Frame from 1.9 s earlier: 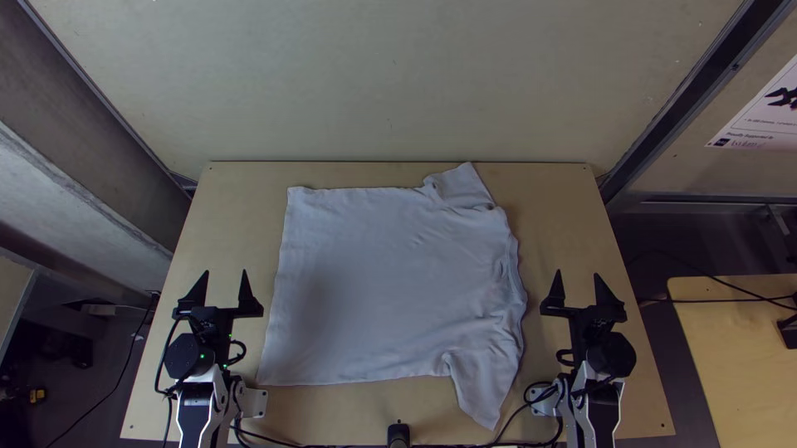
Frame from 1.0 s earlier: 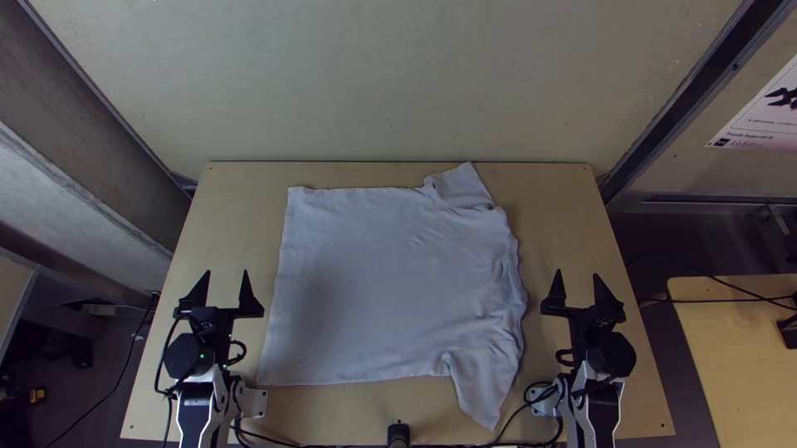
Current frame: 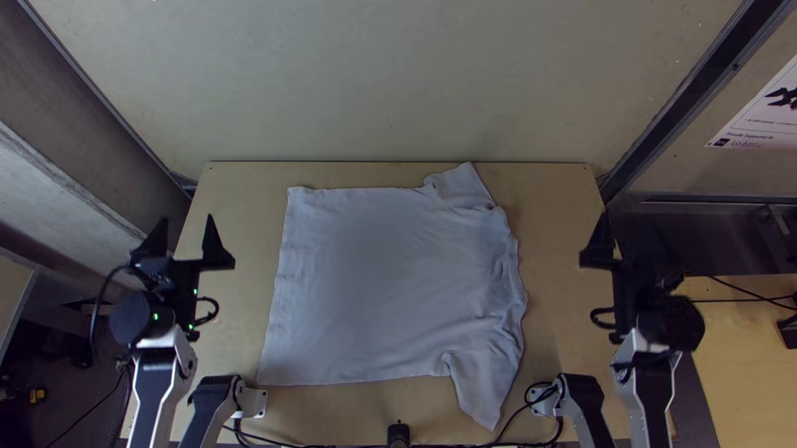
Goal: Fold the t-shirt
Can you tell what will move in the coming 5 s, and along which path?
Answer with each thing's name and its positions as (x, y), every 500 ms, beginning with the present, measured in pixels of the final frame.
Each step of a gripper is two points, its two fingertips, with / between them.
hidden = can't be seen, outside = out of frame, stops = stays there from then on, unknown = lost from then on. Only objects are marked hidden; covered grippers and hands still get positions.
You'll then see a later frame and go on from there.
light grey t-shirt: (401, 289) (401, 289) (401, 289) (401, 289) (401, 289) (401, 289) (401, 289) (401, 289) (402, 287) (405, 282) (409, 274)
robot's left gripper: (173, 211)/(221, 210) (194, 169)/(238, 169) (224, 167)/(261, 165) (254, 182)/(286, 181) (268, 182)/(298, 182) (274, 191)/(304, 192) (275, 191)/(305, 192) (276, 188)/(305, 189) (275, 187)/(305, 188) (278, 184)/(308, 185) (275, 178)/(305, 176)
robot's right gripper: (600, 205)/(646, 213) (571, 138)/(615, 143) (526, 133)/(562, 137) (507, 147)/(540, 152) (500, 156)/(531, 161) (496, 158)/(526, 165) (482, 180)/(511, 185) (467, 185)/(495, 188) (464, 186)/(492, 187) (479, 157)/(507, 160) (484, 163)/(513, 166)

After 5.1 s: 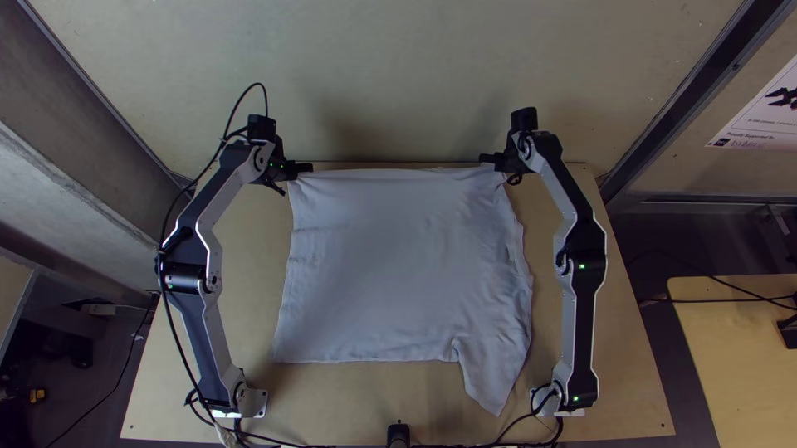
light grey t-shirt: (410, 273) (410, 280) (411, 288) (411, 296) stops
robot's left gripper: (272, 175)/(304, 172) (271, 188)/(302, 186) (271, 204)/(302, 203) (272, 228)/(303, 227) (271, 235)/(302, 233) (259, 230)/(292, 231) (240, 266)/(277, 270) (236, 333)/(271, 344) (246, 344)/(277, 359) (252, 347)/(282, 364) (258, 341)/(288, 358)
robot's right gripper: (486, 164)/(515, 167) (494, 185)/(525, 188) (503, 213)/(536, 216) (502, 244)/(534, 247) (504, 250)/(536, 253) (525, 238)/(561, 242) (546, 257)/(586, 263) (543, 287)/(586, 289) (536, 294)/(578, 295) (527, 309)/(567, 308) (521, 355)/(560, 355)

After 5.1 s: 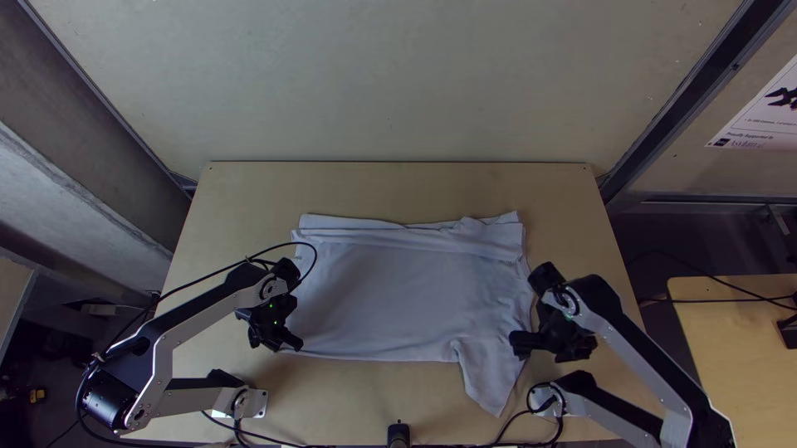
light grey t-shirt: (412, 296) (412, 294) (412, 293) (413, 289) (418, 275) (418, 263) (415, 256) stops
robot's left gripper: (258, 341)/(288, 358) (259, 338)/(288, 354) (256, 333)/(286, 348) (252, 322)/(283, 334) (254, 302)/(286, 313) (262, 261)/(295, 272) (273, 242)/(304, 252) (278, 225)/(307, 234) (282, 225)/(311, 232) (270, 219)/(300, 221) (273, 245)/(297, 238)
robot's right gripper: (517, 359)/(555, 360) (498, 369)/(535, 368) (492, 372)/(528, 371) (496, 343)/(533, 345) (516, 320)/(553, 324) (517, 285)/(553, 290) (509, 256)/(543, 260) (501, 240)/(532, 244) (499, 234)/(529, 236) (536, 200)/(570, 208) (565, 187)/(606, 197)

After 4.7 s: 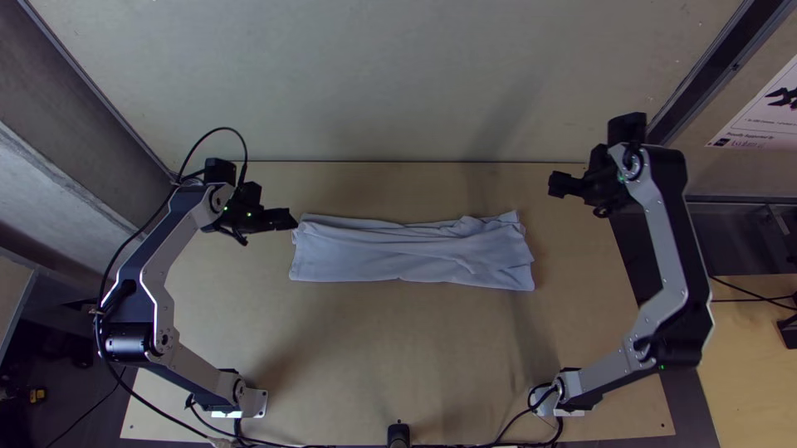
light grey t-shirt: (413, 251) (413, 251) (413, 251) (420, 250) (423, 249) (389, 246) (354, 243) (319, 240) (335, 239) (346, 239) (348, 240)
robot's left gripper: (270, 229)/(297, 226) (276, 247)/(298, 239) (295, 250)/(316, 242) (331, 243)/(356, 240) (333, 238)/(360, 238) (259, 230)/(290, 230) (197, 215)/(233, 226) (242, 193)/(273, 216) (308, 206)/(335, 229) (359, 217)/(390, 229) (376, 213)/(409, 212)
robot's right gripper: (549, 192)/(586, 200) (570, 196)/(611, 206) (564, 220)/(605, 230) (559, 229)/(599, 239) (555, 235)/(592, 247) (540, 234)/(576, 245) (538, 237)/(574, 247) (544, 241)/(580, 252) (553, 248)/(589, 260) (553, 259)/(589, 271) (539, 261)/(575, 270)

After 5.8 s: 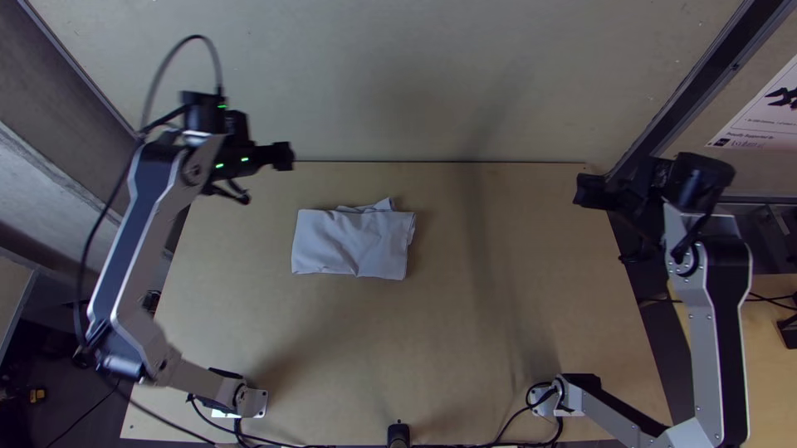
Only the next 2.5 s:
robot's left gripper: (258, 157)/(297, 154) (128, 160)/(185, 159) (107, 240)/(167, 236) (165, 266)/(214, 262) (194, 268)/(236, 265) (204, 274)/(244, 271)
robot's right gripper: (573, 174)/(617, 180) (616, 176)/(669, 181) (628, 258)/(686, 259) (578, 282)/(626, 281) (548, 270)/(588, 269) (547, 271)/(587, 272)

